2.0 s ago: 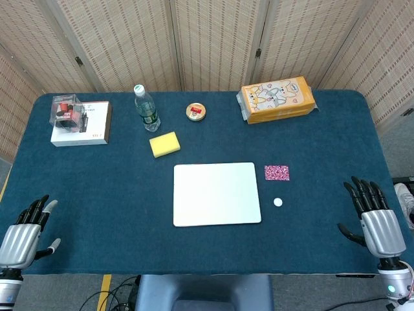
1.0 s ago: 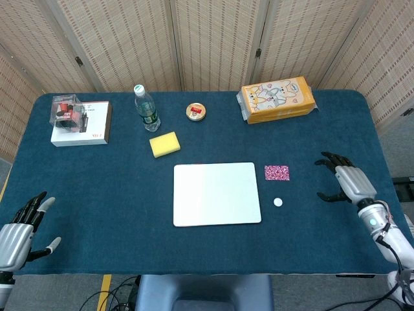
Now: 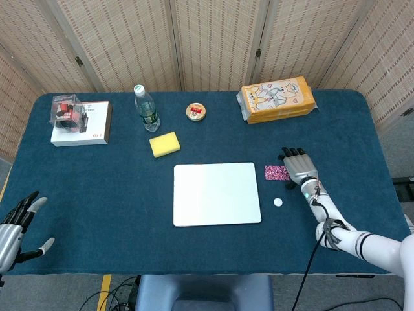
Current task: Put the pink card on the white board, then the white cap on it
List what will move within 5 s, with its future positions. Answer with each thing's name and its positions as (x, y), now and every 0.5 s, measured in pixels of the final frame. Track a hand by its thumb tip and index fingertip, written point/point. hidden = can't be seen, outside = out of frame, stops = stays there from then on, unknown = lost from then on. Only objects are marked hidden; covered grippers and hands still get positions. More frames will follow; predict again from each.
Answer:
pink patterned card: (277, 173) (277, 173) (277, 173) (277, 173) (276, 172) (274, 171) (251, 175) (236, 179) (231, 182) stops
left robot hand: (53, 239)/(46, 198) (52, 239)/(44, 198) (50, 238)/(42, 197) (49, 238)/(41, 197) (50, 237)/(42, 196) (49, 237)/(41, 196) (48, 237)/(39, 196) (44, 238)/(33, 197) (40, 238)/(28, 196) (43, 236)/(31, 196) (48, 236)/(39, 196)
right robot hand: (287, 186)/(279, 158) (282, 185)/(275, 160) (279, 184)/(273, 162) (278, 183)/(272, 163) (277, 182)/(272, 163) (274, 181)/(270, 162) (253, 184)/(247, 166) (240, 188)/(231, 169) (240, 192)/(227, 165) (258, 200)/(245, 170) (284, 212)/(274, 189)

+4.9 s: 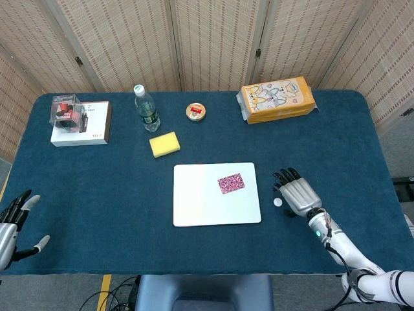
small white round cap: (278, 202) (278, 202) (278, 202) (278, 202) (278, 202) (278, 203) (279, 204) (276, 201) (259, 188) (231, 182) (236, 181)
left robot hand: (49, 236)/(39, 196) (47, 236)/(38, 196) (47, 236)/(38, 196) (48, 236)/(39, 196) (49, 236)/(39, 196) (49, 236)/(40, 196) (49, 236)/(40, 196) (49, 237)/(40, 196) (48, 237)/(39, 196) (40, 238)/(28, 196) (39, 239)/(28, 197)
right robot hand: (285, 212)/(274, 189) (281, 212)/(272, 193) (282, 212)/(274, 193) (281, 210)/(273, 194) (280, 209)/(274, 195) (281, 209)/(275, 197) (280, 210)/(275, 198) (278, 207)/(273, 195) (261, 194)/(256, 181) (233, 189)/(227, 176) (237, 189)/(230, 171)

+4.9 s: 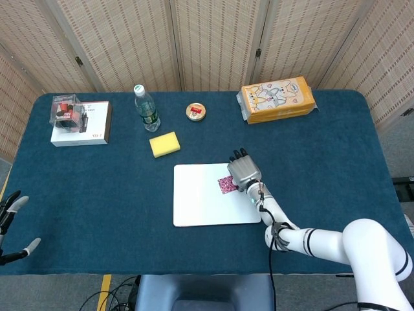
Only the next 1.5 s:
left robot hand: (39, 239)/(28, 197) (39, 238)/(27, 196) (44, 238)/(34, 197) (54, 239)/(50, 199)
right robot hand: (237, 189)/(231, 174) (237, 189)/(224, 162) (258, 186)/(246, 152) (322, 206)/(323, 169)

